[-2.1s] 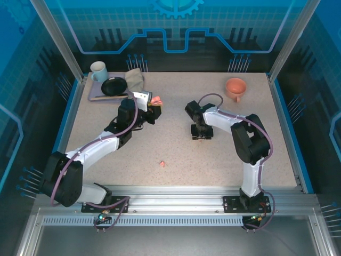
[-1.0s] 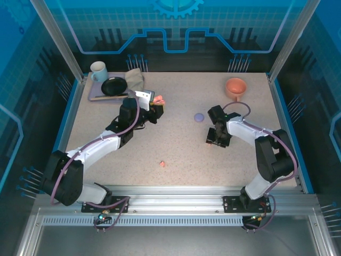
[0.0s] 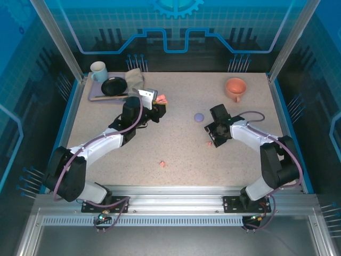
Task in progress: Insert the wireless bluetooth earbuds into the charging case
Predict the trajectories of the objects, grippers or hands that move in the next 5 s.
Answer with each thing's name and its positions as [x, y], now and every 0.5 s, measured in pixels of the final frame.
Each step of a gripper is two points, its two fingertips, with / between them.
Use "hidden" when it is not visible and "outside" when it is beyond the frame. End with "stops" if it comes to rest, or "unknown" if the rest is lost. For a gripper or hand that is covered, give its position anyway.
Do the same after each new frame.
pink charging case: [161, 100] [161, 99] [161, 99] [161, 99] [161, 99] [162, 99] [162, 99] [162, 99] [163, 99] [165, 100] [172, 106]
pink earbud: [209, 143] [208, 142] [206, 141] [204, 139] [203, 138] [203, 138] [203, 138] [203, 138] [203, 138] [203, 138] hidden
robot's left gripper: [162, 104]/[165, 105] [163, 104]/[166, 104] [163, 103]/[166, 104] [163, 103]/[166, 104] [163, 103]/[166, 104] [163, 102]/[166, 103] [164, 102]/[166, 103] [164, 102]/[166, 103] [164, 102]/[167, 103] [164, 103]/[167, 104] [167, 112]/[169, 114]
robot's right gripper: [209, 132]/[214, 142] [207, 135]/[214, 144] [202, 131]/[208, 140] [198, 127]/[206, 134] [200, 130]/[208, 138] [200, 132]/[207, 140] [201, 134]/[206, 141] [202, 135]/[206, 141] [203, 136]/[205, 139] [204, 136]/[206, 137] [203, 122]/[206, 124]

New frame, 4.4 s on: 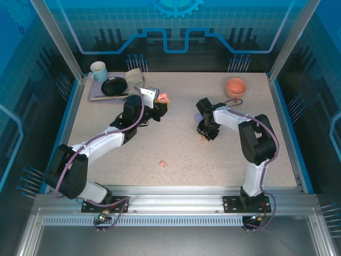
pink charging case: [163, 99] [170, 104] [178, 110] [186, 114] [187, 101] [188, 99] stops
robot's left gripper: [164, 103]/[167, 104] [165, 110]/[167, 112] [178, 116]/[180, 118] [187, 116]/[189, 119] [188, 104]/[190, 107] [189, 101]/[191, 104] stops
robot's right gripper: [204, 136]/[206, 138] [204, 127]/[206, 128] [202, 105]/[205, 107] [196, 94]/[198, 95] [192, 96]/[194, 97] [190, 96]/[193, 97] [188, 97]/[191, 97] [187, 98]/[190, 99] [187, 101]/[189, 101] [186, 102]/[190, 102] [185, 100]/[194, 102]

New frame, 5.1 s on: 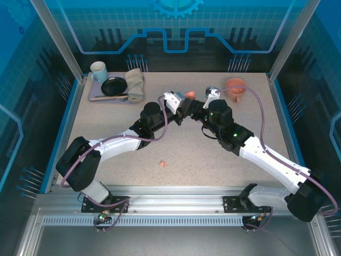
pink charging case: [189, 98] [189, 99] [188, 99] [188, 100] [188, 100] [188, 101] [188, 102] [188, 105] stops
robot's left gripper: [190, 100]/[192, 103] [189, 100]/[192, 102] [189, 101]/[192, 104] [188, 102]/[190, 104] [188, 102]/[191, 105] [188, 103]/[191, 106] [189, 104]/[191, 107] [189, 107]/[191, 110] stops
robot's right gripper: [185, 100]/[195, 102] [186, 95]/[196, 101] [189, 94]/[199, 100] [198, 104]/[200, 106] [196, 107]/[197, 108] [193, 105]/[194, 105] [190, 103]/[192, 103] [198, 102]/[200, 102] [191, 109]/[192, 110] [187, 111]/[187, 111] [193, 108]/[193, 109]

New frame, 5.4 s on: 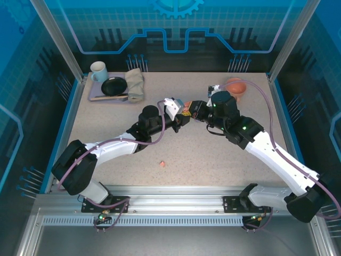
pink charging case: [188, 107] [188, 107] [188, 107] [185, 109] [171, 107] [154, 101] [153, 102] [152, 102] [153, 104] stops
pink earbud: [186, 109] [190, 119] [193, 129] [188, 131] [183, 127] [183, 127] [182, 127] [182, 127] hidden hidden hidden
robot's left gripper: [190, 109]/[192, 112] [190, 110]/[192, 112] [190, 109]/[192, 112] [187, 111]/[189, 114] [167, 107]/[170, 109] [153, 105]/[156, 106] [152, 105]/[155, 106] [152, 105]/[156, 107] [153, 107]/[156, 108] stops
robot's right gripper: [191, 105]/[191, 106] [188, 106]/[188, 106] [197, 109]/[197, 110] [205, 116]/[208, 118] [197, 129]/[208, 135] [182, 126]/[190, 129] [182, 127]/[188, 130] [182, 127]/[186, 129] [183, 127]/[185, 127] [185, 138]/[187, 137] [184, 146]/[192, 141]

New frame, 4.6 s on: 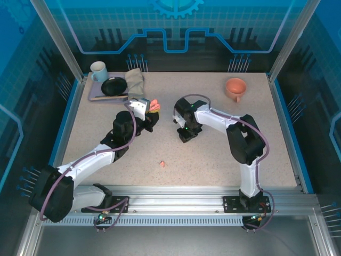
pink charging case: [154, 106] [154, 105] [154, 105] [153, 105] [153, 105] [153, 104] [154, 102] [156, 94] [154, 94] stops
pink earbud: hidden hidden hidden hidden [185, 146] [188, 144] [191, 143] [191, 143] hidden [189, 142] [188, 141]
robot's left gripper: [154, 109]/[158, 110] [154, 108]/[158, 110] [154, 108]/[157, 109] [154, 108]/[157, 109] [154, 107]/[157, 109] [154, 107]/[157, 109] [156, 104]/[159, 105] [157, 97]/[160, 98] [156, 97]/[159, 98] stops
robot's right gripper: [185, 141]/[187, 139] [184, 143]/[193, 139] [176, 140]/[185, 146] [171, 141]/[180, 147] [175, 139]/[184, 145] [178, 138]/[187, 144] [190, 136]/[198, 144] [192, 137]/[200, 145] [187, 139]/[195, 145] [181, 134]/[191, 139] [181, 131]/[191, 135]

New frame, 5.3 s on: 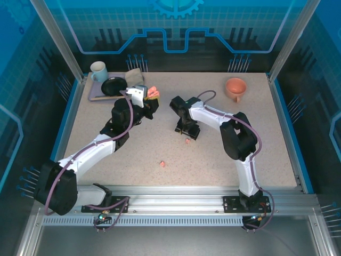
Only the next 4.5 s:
pink charging case: [153, 93] [152, 93] [152, 93] [152, 93] [153, 94] [157, 101] [165, 105] [175, 102] [185, 99] [189, 98]
robot's left gripper: [154, 96]/[157, 97] [153, 96]/[156, 97] [153, 96]/[156, 97] [154, 96]/[157, 97] [154, 97]/[157, 98] [154, 104]/[157, 105] [170, 114]/[173, 116] [185, 110]/[188, 112] [189, 102]/[192, 104] [190, 100]/[193, 103]
robot's right gripper: [182, 133]/[192, 138] [184, 139]/[193, 143] [184, 139]/[191, 142] [185, 139]/[191, 141] [187, 139]/[190, 141] [192, 134]/[195, 136] [201, 108]/[204, 110] [197, 96]/[200, 97] [191, 96]/[194, 96] [189, 96]/[192, 96]

